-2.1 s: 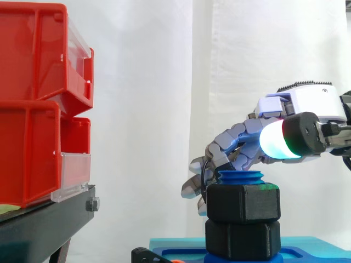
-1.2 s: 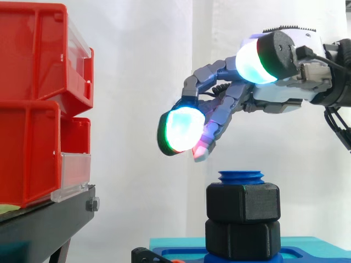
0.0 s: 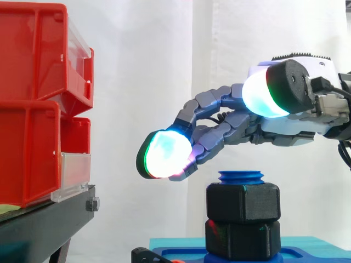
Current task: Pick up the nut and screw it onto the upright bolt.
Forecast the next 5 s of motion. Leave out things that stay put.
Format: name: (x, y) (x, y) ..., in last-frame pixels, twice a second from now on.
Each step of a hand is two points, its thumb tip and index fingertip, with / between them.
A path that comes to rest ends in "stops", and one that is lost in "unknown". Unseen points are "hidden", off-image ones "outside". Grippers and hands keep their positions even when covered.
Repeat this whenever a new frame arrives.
robot hand with glowing fingertips: (259, 93)/(161, 162) (264, 105)/(167, 176) (271, 123)/(179, 194) (272, 128)/(191, 199) (270, 128)/(202, 200) (269, 121)/(209, 193) (260, 87)/(188, 158) (259, 80)/(167, 151) (268, 95)/(166, 166) (275, 113)/(172, 186) (279, 117)/(172, 188)

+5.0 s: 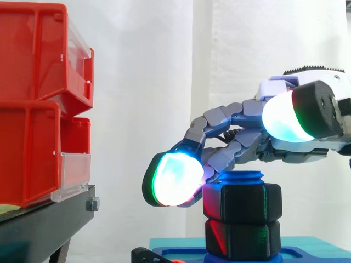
robot hand with glowing fingertips: (279, 117)/(172, 188) (282, 123)/(181, 196) (282, 126)/(183, 194) (281, 129)/(184, 192) (277, 140)/(194, 194) (274, 143)/(215, 204) (270, 128)/(194, 195) (270, 140)/(182, 209) (270, 148)/(177, 219) (269, 151)/(182, 221) (267, 152)/(185, 219)

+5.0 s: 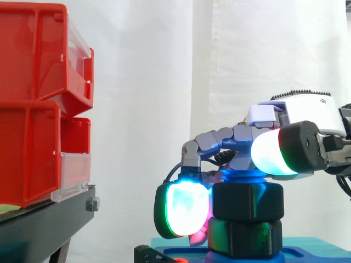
robot hand with glowing fingertips: (267, 152)/(185, 219) (271, 169)/(185, 219) (280, 187)/(186, 219) (285, 202)/(186, 219) (290, 218)/(186, 219) (289, 217)/(185, 219) (285, 191)/(185, 201) (277, 126)/(187, 155) (268, 61)/(188, 110) (290, 38)/(235, 104) (350, 0)/(299, 69)

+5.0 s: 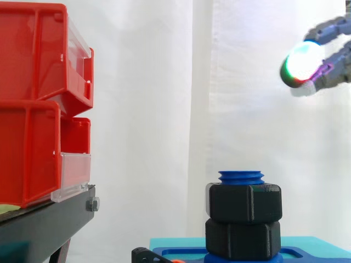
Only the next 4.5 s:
robot hand with glowing fingertips: (350, 0)/(299, 69) (350, 49)/(342, 107) (350, 53)/(344, 108) (350, 57)/(346, 109) (350, 56)/(346, 108) (350, 55)/(344, 106) stops

